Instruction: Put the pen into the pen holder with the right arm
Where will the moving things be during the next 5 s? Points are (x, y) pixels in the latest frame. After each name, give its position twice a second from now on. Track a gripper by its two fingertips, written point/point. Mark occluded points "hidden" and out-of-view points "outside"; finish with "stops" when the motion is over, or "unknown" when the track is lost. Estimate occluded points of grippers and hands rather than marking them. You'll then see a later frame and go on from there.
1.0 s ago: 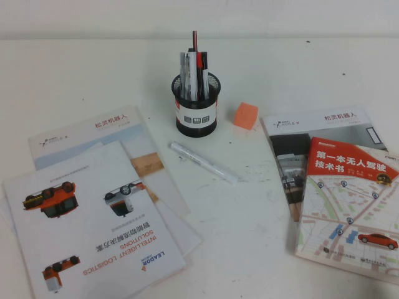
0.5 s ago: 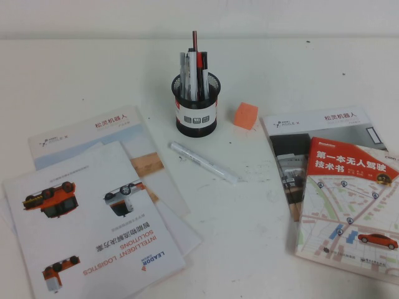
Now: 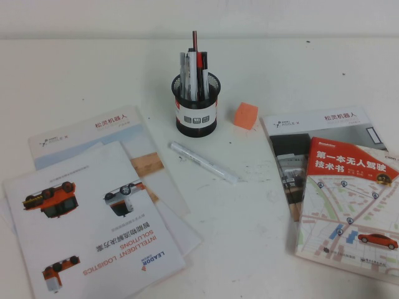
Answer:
robot's right gripper: outside outside outside outside outside outside (380, 152)/(380, 152) (284, 141)/(284, 141) (222, 145)/(228, 139) (203, 167)/(215, 154) (206, 171)/(215, 160)

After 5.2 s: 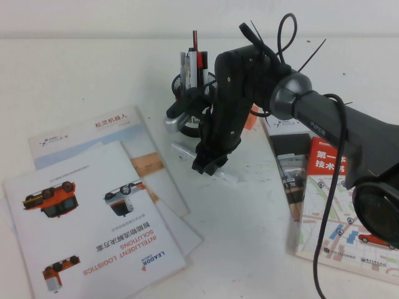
translucent white pen: (205, 163) (206, 163) (181, 121) (209, 85) (226, 43) (219, 51) (210, 76) (209, 81) stops
robot's right gripper: (208, 170)/(214, 162) (213, 170)/(217, 165) (189, 132)/(194, 128) (197, 123)/(203, 118) (253, 51)/(261, 49) (204, 53)/(210, 52) (194, 70)/(217, 68) (235, 5)/(236, 5) (315, 46)/(315, 46) (337, 146)/(337, 146) outside

